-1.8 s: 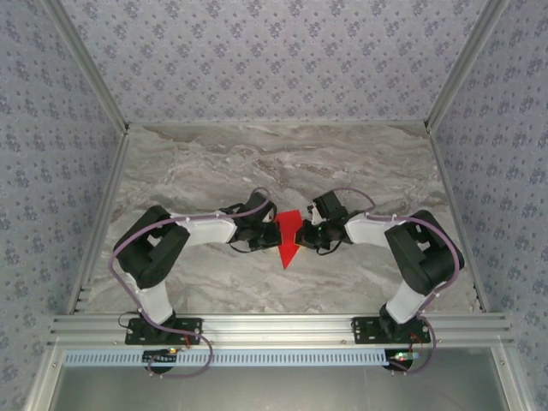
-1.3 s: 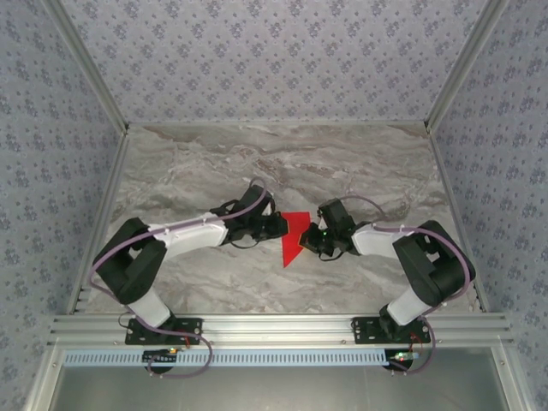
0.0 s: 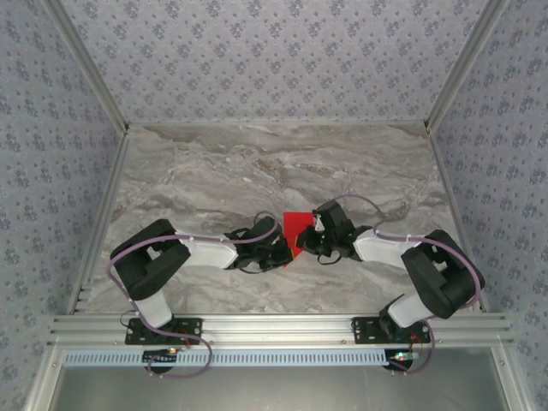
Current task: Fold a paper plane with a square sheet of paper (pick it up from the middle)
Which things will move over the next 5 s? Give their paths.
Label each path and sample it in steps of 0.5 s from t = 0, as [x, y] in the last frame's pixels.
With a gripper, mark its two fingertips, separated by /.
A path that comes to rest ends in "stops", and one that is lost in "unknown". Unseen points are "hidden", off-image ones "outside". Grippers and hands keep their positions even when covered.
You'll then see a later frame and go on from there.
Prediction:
robot's left gripper: [290, 259]/[290, 259] [290, 259]/[290, 259] [283, 257]/[283, 257] [270, 258]/[270, 258] [273, 246]/[273, 246] [281, 248]/[281, 248] [270, 252]/[270, 252] [247, 246]/[247, 246] [271, 231]/[274, 230] [274, 240]/[274, 240] [272, 240]/[272, 240]
robot's right gripper: [297, 244]/[297, 244] [303, 245]/[303, 245] [318, 232]/[319, 232] [291, 245]/[291, 245] [291, 245]/[291, 245] [291, 244]/[291, 245] [291, 245]/[291, 245] [291, 244]/[291, 244] [299, 230]/[308, 235] [301, 236]/[312, 244] [298, 239]/[306, 246]

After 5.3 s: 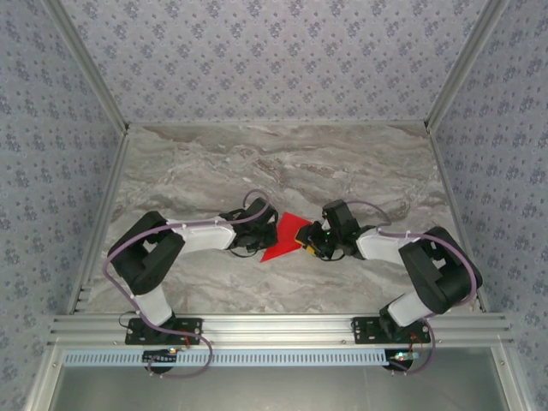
robot's left gripper: [272, 241]/[272, 241] [267, 241]/[270, 240] [255, 235]/[275, 236] [256, 238]/[280, 249] [267, 239]/[285, 254] [272, 238]/[284, 252] [274, 243]/[281, 252] [276, 247]/[278, 250] stops
robot's right gripper: [296, 240]/[303, 246] [293, 239]/[295, 242] [297, 242]/[297, 242] [292, 232]/[292, 232] [295, 236]/[295, 236] [295, 234]/[296, 235] [294, 234]/[297, 237] [293, 232]/[300, 239] [288, 232]/[295, 239] [289, 235]/[291, 236] [287, 232]/[295, 239]

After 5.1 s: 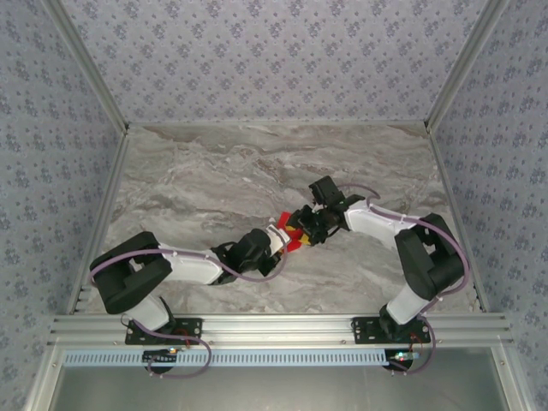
robot's left gripper: [278, 249]/[278, 250] [275, 246]/[275, 246] [276, 242]/[276, 242] [279, 242]/[279, 242] [279, 243]/[279, 243] [275, 244]/[279, 243] [267, 238]/[271, 237] [275, 243]/[277, 243] stops

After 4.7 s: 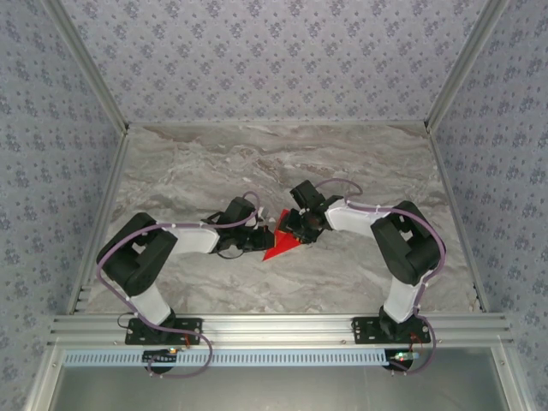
robot's right gripper: [283, 233]/[296, 239] [284, 234]/[296, 240] [284, 235]/[296, 241] [286, 236]/[297, 241] [287, 237]/[297, 241] [286, 236]/[296, 240] [285, 228]/[296, 234] [286, 232]/[286, 232] [279, 237]/[279, 237] [289, 231]/[289, 231] [279, 233]/[279, 233]

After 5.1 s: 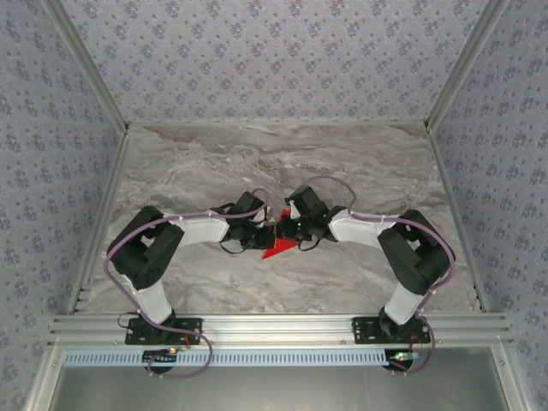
robot's right gripper: [277, 234]/[277, 234] [277, 235]/[277, 235] [285, 236]/[285, 236] [286, 227]/[286, 227] [292, 227]/[292, 227] [299, 212]/[299, 212] [286, 226]/[286, 226] [315, 209]/[315, 209] [282, 228]/[282, 228] stops

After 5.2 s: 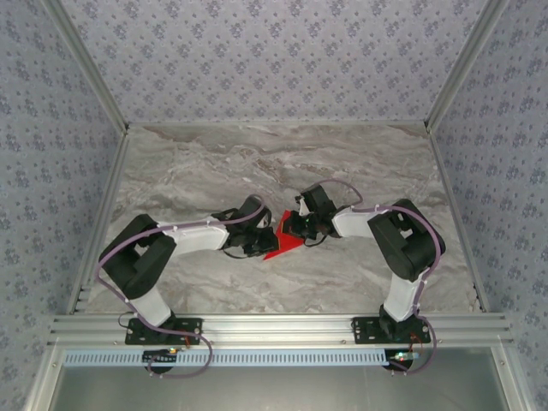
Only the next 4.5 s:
robot's left gripper: [273, 250]/[276, 249] [270, 252]/[273, 252] [270, 251]/[273, 250] [267, 258]/[270, 257] [269, 253]/[271, 252] [275, 251]/[275, 251] [265, 259]/[265, 259] [266, 249]/[266, 249] [266, 254]/[266, 254] [266, 254]/[266, 254]
robot's right gripper: [283, 231]/[283, 232] [283, 232]/[283, 232] [283, 232]/[283, 232] [283, 232]/[283, 232] [283, 232]/[283, 232] [283, 232]/[283, 232] [283, 232]/[283, 232] [283, 232]/[283, 232] [283, 231]/[283, 231] [274, 244]/[274, 244]

